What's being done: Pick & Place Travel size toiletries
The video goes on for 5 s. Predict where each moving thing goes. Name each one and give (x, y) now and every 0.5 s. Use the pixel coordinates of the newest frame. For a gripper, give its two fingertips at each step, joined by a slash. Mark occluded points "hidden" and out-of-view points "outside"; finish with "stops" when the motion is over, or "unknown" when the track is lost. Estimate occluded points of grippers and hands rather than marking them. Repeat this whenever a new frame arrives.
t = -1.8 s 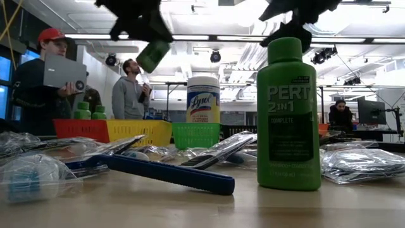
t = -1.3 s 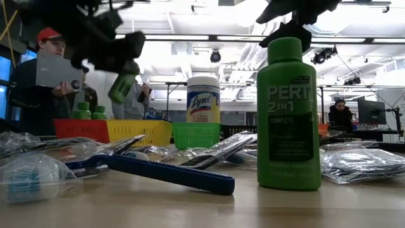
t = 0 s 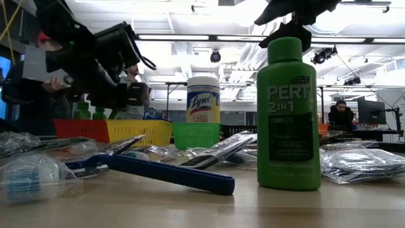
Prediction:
robot's left gripper: (122, 106)/(128, 106) (121, 107)/(129, 107) (122, 106)/(131, 107) (137, 82)/(145, 81) (143, 61)/(149, 57) (144, 58)/(150, 54) (146, 59)/(152, 54) (147, 59)/(152, 53) (147, 59)/(153, 53) (147, 59)/(153, 53) (160, 37)/(163, 28)
robot's right gripper: (254, 27)/(259, 46) (254, 26)/(259, 46) (254, 26)/(259, 46) (258, 25)/(261, 47) (276, 39)/(277, 56) (284, 68)/(288, 81) (310, 95)/(311, 108) (283, 125)/(294, 133) (271, 137)/(282, 141) (278, 138)/(281, 140) (258, 49)/(259, 59)

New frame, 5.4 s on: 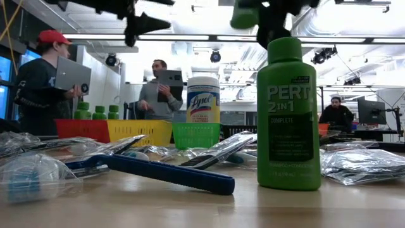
green shampoo bottle: (247, 6) (234, 10) (233, 11) (233, 11) (234, 6) (232, 8) (196, 41) (148, 69) (120, 89) (105, 104) (98, 116)
robot's left gripper: (172, 23)/(174, 3) (208, 12)/outside (235, 16)/outside (241, 11)/outside outside (242, 3)/outside (204, 37)/(208, 32) (150, 63)/(156, 60) (124, 81)/(130, 79) (114, 91)/(120, 90) (106, 102)/(112, 101)
robot's right gripper: (238, 8)/(237, 19) (225, 13)/(225, 22) (226, 13)/(225, 22) (226, 12)/(225, 21) (227, 10)/(226, 20) (232, 4)/(228, 28) (255, 16)/(255, 38) (258, 8)/(260, 29) (257, 11)/(260, 31) (256, 13)/(260, 33) (255, 15)/(260, 33)

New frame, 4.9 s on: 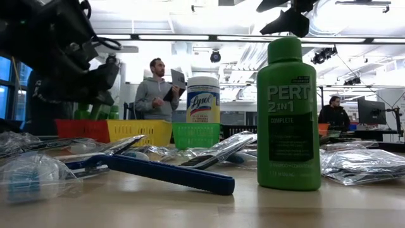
green shampoo bottle: (99, 115) (97, 121) (98, 122) stops
robot's left gripper: (108, 101)/(114, 100) (104, 105)/(110, 104) (105, 109)/(111, 108) (104, 111)/(113, 110) (112, 100)/(121, 99) (124, 82)/(132, 81) (141, 44)/(149, 40) (148, 32)/(154, 25) (146, 29)/(151, 20) (145, 30)/(149, 20) (142, 33)/(146, 24)
robot's right gripper: (255, 15)/(260, 33) (255, 16)/(260, 34) (254, 15)/(260, 33) (254, 15)/(260, 33) (254, 15)/(260, 33) (255, 14)/(260, 33) (264, 3)/(264, 26) outside/(289, 16) outside/(320, 39) (370, 83)/(321, 114) (311, 111)/(284, 131)

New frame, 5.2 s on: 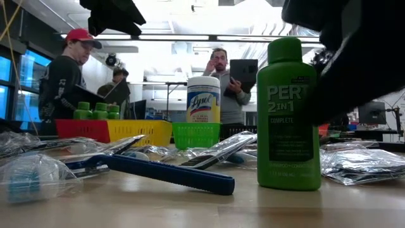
green Pert shampoo bottle: (289, 116) (289, 116) (270, 73) (252, 29) (220, 2) (187, 1) (184, 1) (182, 0) (182, 0) (180, 0) (169, 8)
robot's left gripper: (142, 33)/(145, 23) (142, 33)/(145, 23) (141, 31)/(144, 21) (138, 19)/(140, 7) (139, 1)/outside outside outside outside outside outside outside
robot's right gripper: (298, 122)/(277, 138) (292, 147)/(274, 153) (265, 149)/(258, 154) (247, 69)/(246, 83) outside outside/(175, 1) outside/(175, 1) outside outside outside/(174, 0) (203, 2)/(202, 34)

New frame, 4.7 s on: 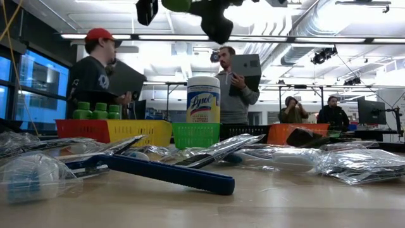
green Pert shampoo bottle: (178, 0) (164, 13) (121, 51) (100, 78) (94, 95) (95, 102) (99, 105) (100, 114) (101, 124) stops
robot's left gripper: outside (180, 10)/(183, 1) (125, 45)/(130, 43) (106, 72)/(111, 70) (102, 84)/(107, 82) (100, 91)/(105, 89) (110, 90)/(115, 88) (114, 100)/(119, 100) (112, 107)/(118, 107) (109, 109)/(116, 109) (109, 104)/(121, 104)
robot's right gripper: outside/(180, 8) (217, 12)/(217, 39) (224, 6)/(226, 28) (223, 9)/(226, 29) (222, 12)/(226, 31) stops

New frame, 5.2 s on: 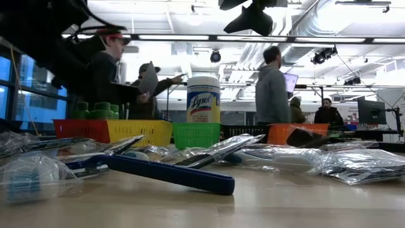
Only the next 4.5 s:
robot's left gripper: (109, 97)/(120, 98) (105, 74)/(116, 70) (108, 67)/(121, 51) (97, 93)/(114, 72) (62, 106)/(72, 81) (69, 132)/(77, 105) (66, 148)/(74, 123) (62, 160)/(70, 133) (59, 153)/(64, 126) (62, 142)/(64, 133)
robot's right gripper: (221, 13)/(226, 32) (222, 13)/(227, 33) (232, 22)/(237, 40) (236, 25)/(242, 43) (236, 23)/(242, 42) (235, 22)/(240, 41) (235, 19)/(240, 38) stops

